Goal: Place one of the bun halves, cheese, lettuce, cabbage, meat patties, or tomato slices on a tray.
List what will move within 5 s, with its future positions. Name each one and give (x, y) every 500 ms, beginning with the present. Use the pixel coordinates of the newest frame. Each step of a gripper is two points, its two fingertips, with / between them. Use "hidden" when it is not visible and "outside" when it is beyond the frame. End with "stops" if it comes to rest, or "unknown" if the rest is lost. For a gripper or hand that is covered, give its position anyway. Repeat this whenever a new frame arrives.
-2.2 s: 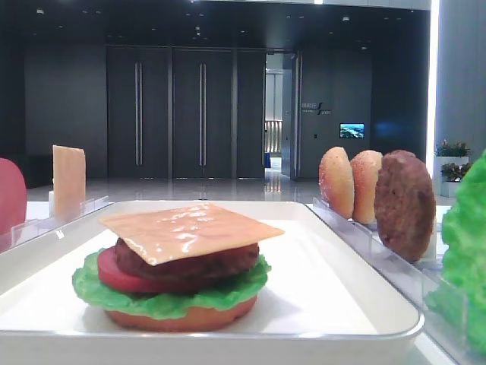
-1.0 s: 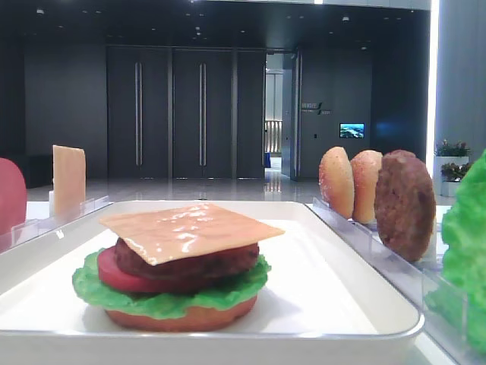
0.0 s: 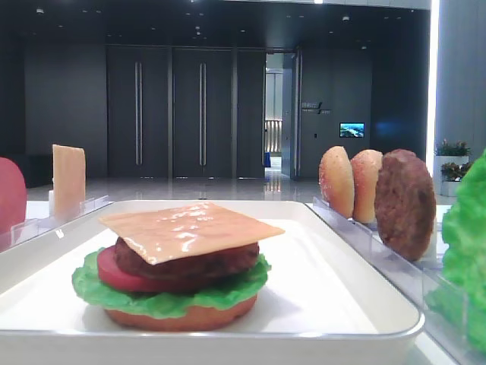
robot's right gripper: outside outside (456, 82)/outside (426, 88)/(461, 98) (344, 88)/(381, 98) (302, 86)/(339, 98) (305, 110)/(341, 119) (306, 127)/(341, 134) (319, 131)/(354, 137) (315, 150)/(350, 156) (311, 159)/(345, 166)

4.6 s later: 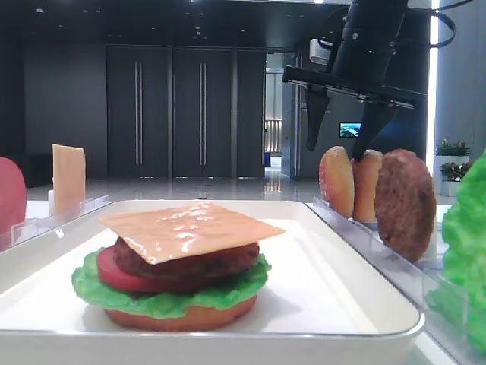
sesame top bun: (336, 182) (336, 182) (336, 182) (336, 182) (336, 182) (336, 182) (336, 175) (334, 151) (302, 92) (255, 17) (219, 22)
robot's right gripper: (315, 154)/(349, 160) (310, 164)/(344, 171) (308, 163)/(342, 170) (310, 167)/(342, 174) (324, 170)/(341, 173) (324, 170)/(341, 173) (325, 168)/(342, 171) (325, 135)/(342, 138) (273, 59)/(289, 70) outside outside

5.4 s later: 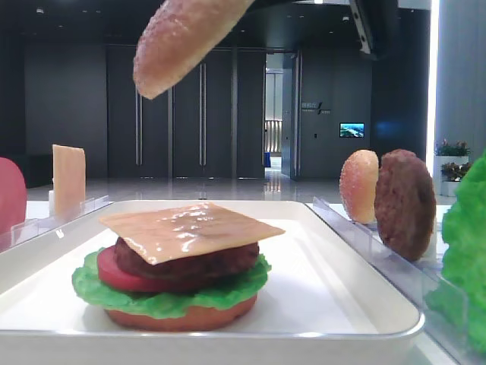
sesame top bun: (194, 33) (163, 61) (164, 101) (165, 141) (163, 146) (157, 151) (154, 159) (158, 165) (159, 169) (159, 170) (165, 181)
robot's right gripper: outside/(218, 16) (172, 7)/(188, 47) (169, 57)/(185, 95) (172, 99)/(188, 133) (172, 95)/(188, 128) (168, 104)/(183, 138) (165, 106)/(180, 140) (169, 116)/(184, 148) (170, 120)/(186, 152) (170, 120)/(186, 152) (163, 104)/(191, 165)

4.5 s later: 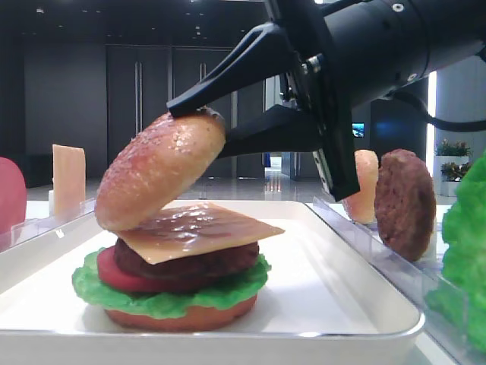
sesame top bun: (159, 170) (165, 181) (170, 193) (173, 204) (174, 208) stops
robot's right gripper: (170, 120)/(186, 152) (163, 103)/(192, 165) (182, 110)/(212, 172) (227, 138)/(258, 187) outside/(293, 50) outside/(471, 35) outside stops

